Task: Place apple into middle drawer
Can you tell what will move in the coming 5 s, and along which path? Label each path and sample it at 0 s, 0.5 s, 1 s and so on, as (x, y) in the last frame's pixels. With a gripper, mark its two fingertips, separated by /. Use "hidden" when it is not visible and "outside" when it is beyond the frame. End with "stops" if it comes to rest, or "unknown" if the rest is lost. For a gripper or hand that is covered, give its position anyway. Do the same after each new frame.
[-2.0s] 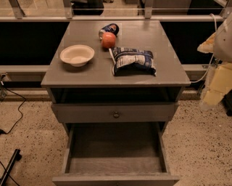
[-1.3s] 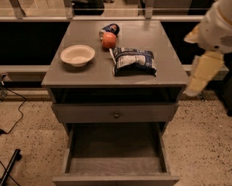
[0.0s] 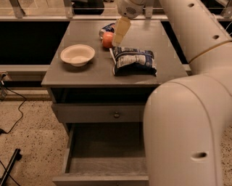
red apple: (108, 40) (108, 40) (108, 40) (108, 40) (108, 40) (108, 41) (106, 41) (112, 39) (127, 34) (142, 29) (146, 29)
robot gripper with yellow fingers: (115, 45)/(118, 8) (108, 45)/(113, 11) (105, 48)/(111, 16) (105, 50)/(110, 21) (104, 53)/(109, 27) (103, 52)/(109, 30) (103, 49)/(107, 36) (110, 47)/(114, 33) (124, 43)/(129, 25) (138, 39)/(144, 18) (143, 39)/(149, 17)

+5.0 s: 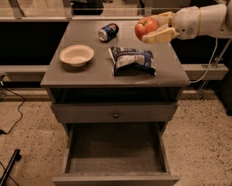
red apple: (146, 29) (155, 50) (165, 60) (173, 72) (176, 96) (173, 108) (171, 126) (170, 138) (169, 142) (167, 142) (159, 142)
robot gripper with yellow fingers: (143, 39)/(149, 17) (151, 61)/(158, 40) (161, 71)/(168, 49) (169, 83)/(176, 61) (173, 106)/(178, 85) (170, 117)/(174, 98) (169, 135)/(172, 117) (168, 147)/(171, 129) (168, 151)/(170, 133) (165, 151)/(168, 133) (157, 151)/(159, 133)

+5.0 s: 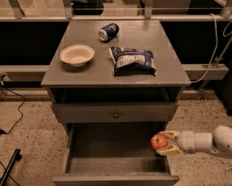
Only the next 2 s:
red apple: (159, 142) (151, 144) (147, 146) (145, 147) (144, 149)
robot gripper with yellow fingers: (157, 151)/(159, 133) (149, 153)/(152, 136) (145, 154)/(148, 137) (143, 155)/(146, 139) (141, 157)/(144, 140)

